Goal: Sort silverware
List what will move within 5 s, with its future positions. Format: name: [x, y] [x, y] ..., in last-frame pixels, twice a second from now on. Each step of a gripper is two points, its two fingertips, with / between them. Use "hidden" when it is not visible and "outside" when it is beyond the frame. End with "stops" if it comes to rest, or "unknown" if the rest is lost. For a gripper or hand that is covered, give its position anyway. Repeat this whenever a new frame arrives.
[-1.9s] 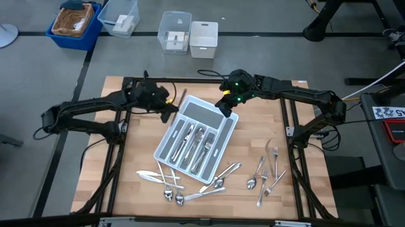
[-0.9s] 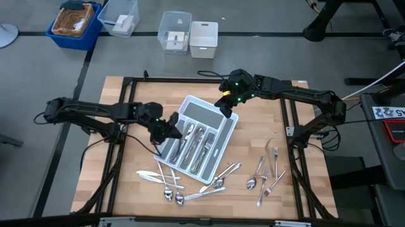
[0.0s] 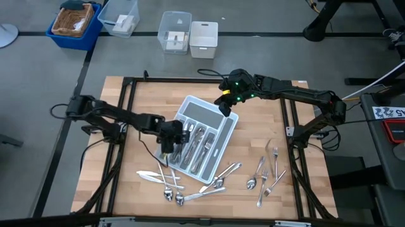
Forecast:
silver spoon: [256, 175] [256, 175] [256, 175] [256, 175] [256, 175] [256, 175] [256, 175] [256, 175] [255, 174] [252, 173] [240, 171]
robot's left gripper: [184, 142]/[183, 142] [186, 142]/[183, 142] [187, 139]/[184, 140] [185, 132]/[185, 135] [184, 137]/[185, 140] stops
robot's right gripper: [215, 103]/[215, 102] [215, 104]/[215, 103] [215, 107]/[215, 106] [238, 134]/[238, 133] [259, 162]/[258, 161] [258, 171]/[257, 169] [258, 171]/[256, 167] [259, 173]/[255, 168] [257, 173]/[255, 170] [256, 172]/[255, 172] [250, 175]/[249, 175]

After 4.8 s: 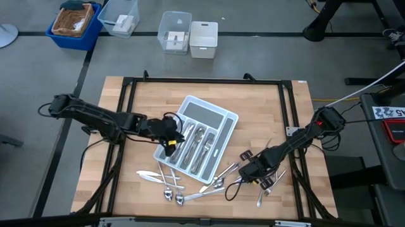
silver spoon: [248, 173] [228, 168] [208, 163] [198, 160] [195, 158] [192, 157] [189, 159] [186, 163] stops
robot's left gripper: [184, 137]/[185, 140] [178, 132]/[179, 134] [169, 130]/[169, 132] [166, 131]/[167, 134] [165, 131]/[165, 134] [164, 132]/[164, 134] [164, 134]/[164, 136] [171, 145]/[171, 148] [175, 147]/[174, 150] [179, 157]/[177, 160] [180, 155]/[178, 158]
robot's right gripper: [251, 174]/[251, 174] [247, 176]/[246, 176] [209, 162]/[209, 162] [189, 149]/[189, 149] [193, 143]/[194, 143] [193, 141]/[195, 141] [191, 144]/[193, 144] [190, 152]/[192, 150] [192, 165]/[193, 163] [194, 171]/[195, 169] [195, 169]/[195, 166]

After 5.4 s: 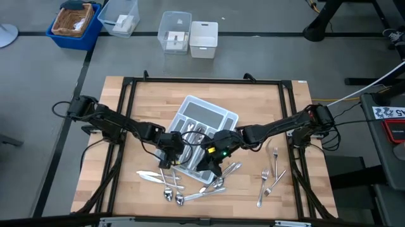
silver spoon: [189, 165] [192, 164] [192, 165] [192, 165] [193, 164] [194, 161] [196, 156] [201, 151] [205, 147] stops
robot's left gripper: [180, 154]/[179, 159] [179, 157]/[177, 161] [179, 156]/[177, 160] [176, 161]/[174, 165] [173, 165]/[173, 165] [181, 151]/[181, 151] [193, 137]/[193, 137] [194, 141]/[194, 141] [197, 138]/[197, 138] stops
robot's right gripper: [197, 170]/[197, 168] [200, 171]/[200, 168] [201, 172]/[200, 170] [201, 172]/[200, 170] [201, 172]/[201, 170] [200, 169]/[200, 167] [201, 162]/[202, 159] [202, 146]/[204, 144] stops

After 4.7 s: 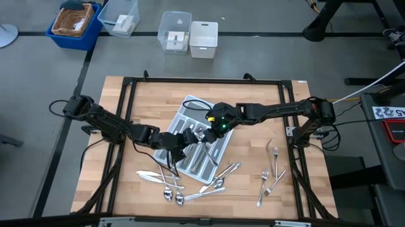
silver spoon: [206, 148] [208, 145] [209, 142] [206, 139] [200, 141] [195, 144] [193, 146] stops
robot's left gripper: [198, 140]/[198, 140] [200, 137]/[200, 137] [201, 135]/[200, 135] [201, 132]/[200, 134] [192, 135]/[192, 138] [168, 139]/[168, 142] [166, 145]/[166, 148] [165, 148]/[165, 151] [161, 157]/[161, 160] [163, 176]/[161, 179] [163, 178]/[161, 180]
robot's right gripper: [202, 142]/[204, 141] [202, 145]/[204, 144] [204, 147]/[204, 147] [202, 141]/[203, 141] [198, 140]/[198, 140] [194, 138]/[194, 138] [194, 139]/[195, 139] [192, 141]/[194, 142] [192, 147]/[193, 148] [190, 148]/[192, 148] [194, 141]/[195, 139]

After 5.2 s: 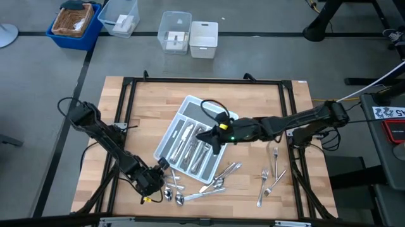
silver spoon: [165, 184] [167, 183] [167, 180] [170, 173] [179, 159] [189, 149] [192, 148] stops
robot's left gripper: [164, 177]/[162, 180] [168, 177]/[166, 178] [166, 177]/[166, 177] [168, 177]/[168, 177] [188, 154]/[188, 155] [194, 147]/[194, 147] [190, 148]/[191, 149] [190, 148]/[193, 150] [190, 150]/[192, 151] stops
robot's right gripper: [197, 136]/[198, 135] [199, 136]/[200, 135] [201, 138]/[202, 136] [207, 140]/[208, 138] [227, 151]/[228, 149] [237, 156]/[237, 154] [231, 159]/[231, 157] [230, 163]/[230, 161] [228, 179]/[227, 174] stops

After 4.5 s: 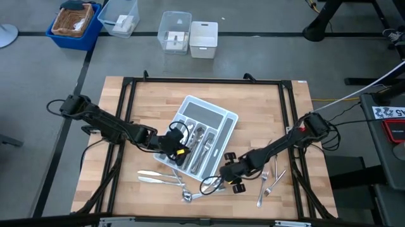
silver spoon: [226, 177] [226, 177] [226, 177] [226, 177] [225, 177] [224, 177] [224, 177] [222, 177] [214, 172] [202, 157] [196, 145]
robot's left gripper: [189, 149]/[191, 151] [188, 149]/[190, 152] [188, 149]/[189, 152] [188, 149]/[189, 152] [188, 149]/[189, 152] [188, 149]/[189, 152] [188, 149]/[189, 152] [186, 146]/[187, 148] [177, 141]/[177, 143] [168, 136]/[169, 139] [165, 136]/[166, 138]
robot's right gripper: [227, 180]/[226, 174] [226, 177]/[226, 176] [226, 179]/[226, 179] [226, 181]/[225, 178] [221, 182]/[220, 179] [221, 182]/[221, 178] [220, 180]/[220, 180] [221, 186]/[221, 185] [209, 174]/[209, 174] [190, 152]/[190, 152] [194, 140]/[194, 140]

